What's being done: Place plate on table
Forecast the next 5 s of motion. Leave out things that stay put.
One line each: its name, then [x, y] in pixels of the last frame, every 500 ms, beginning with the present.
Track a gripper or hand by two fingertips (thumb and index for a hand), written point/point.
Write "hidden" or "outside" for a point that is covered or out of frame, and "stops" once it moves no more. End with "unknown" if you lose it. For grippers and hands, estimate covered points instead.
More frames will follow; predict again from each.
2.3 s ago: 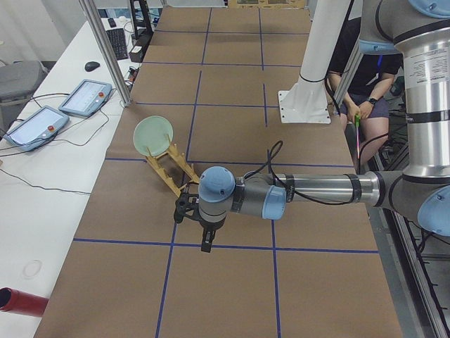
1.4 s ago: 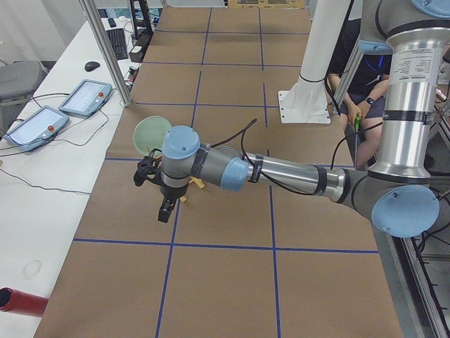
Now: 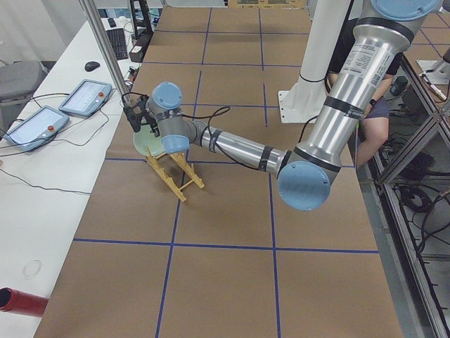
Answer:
pale green plate: [153, 136] [153, 136] [153, 136] [153, 136] [154, 135] [154, 135] [153, 133] [151, 126] [166, 114] [181, 102] [186, 108]
black robot gripper: [155, 136]/[158, 131] [155, 134]/[158, 129] [155, 131]/[158, 127] [155, 129]/[158, 125] [155, 127]/[158, 124] [156, 126]/[159, 123] [156, 123]/[158, 120] [154, 114]/[156, 111] [166, 100]/[169, 98] [179, 86]/[182, 84] [188, 93]/[191, 91]

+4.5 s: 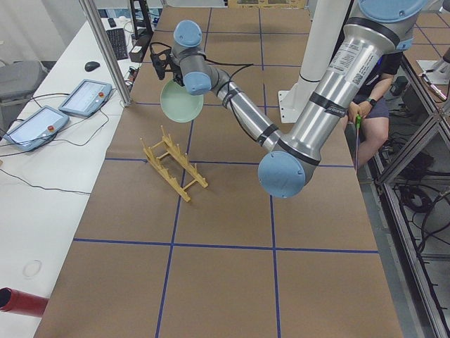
pale green plate: [181, 101] [187, 108] [192, 114] [197, 120] [203, 125] [209, 129] stops
green-handled stick: [357, 143] [357, 143] [357, 143] [357, 143] [357, 143] [357, 143] [357, 143] [357, 143] [357, 142] [360, 133] [358, 110]
black robot gripper: [179, 86]/[182, 84] [188, 94]/[191, 92] [198, 101]/[200, 100] [207, 109]/[209, 108] [213, 111]/[216, 109] [218, 113]/[222, 110] [208, 106]/[219, 101] [185, 122]/[198, 114] [164, 141]/[179, 130] [172, 206]/[180, 195] [184, 227]/[191, 216]
human hand on the left: [359, 114]/[355, 122] [360, 114]/[355, 122] [360, 114]/[356, 122] [360, 113]/[356, 122] [360, 114]/[356, 122] [361, 114]/[356, 122] [361, 114]/[356, 122] outside outside [359, 106]/[355, 115] [356, 98]/[354, 106]
human hand on the right: [360, 112]/[361, 118] [360, 111]/[361, 117] [360, 110]/[361, 116] [360, 108]/[361, 116] outside outside outside outside [366, 117]/[368, 126] [366, 113]/[364, 121] [366, 114]/[363, 121]

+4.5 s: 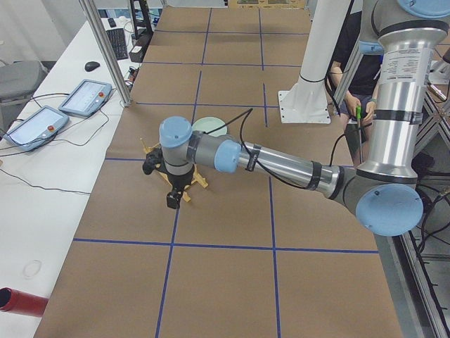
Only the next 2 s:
green-handled stick: [360, 133] [357, 110] [355, 86] [353, 67] [351, 57]
black robot gripper: [172, 208]/[180, 197] [184, 228]/[191, 217] [196, 248]/[202, 236] [205, 263]/[210, 250] [204, 261]/[209, 248]
human hand on the left: [359, 106]/[355, 115] [356, 98]/[354, 106] [354, 90]/[354, 96] [353, 84]/[353, 89] [355, 82]/[352, 87]

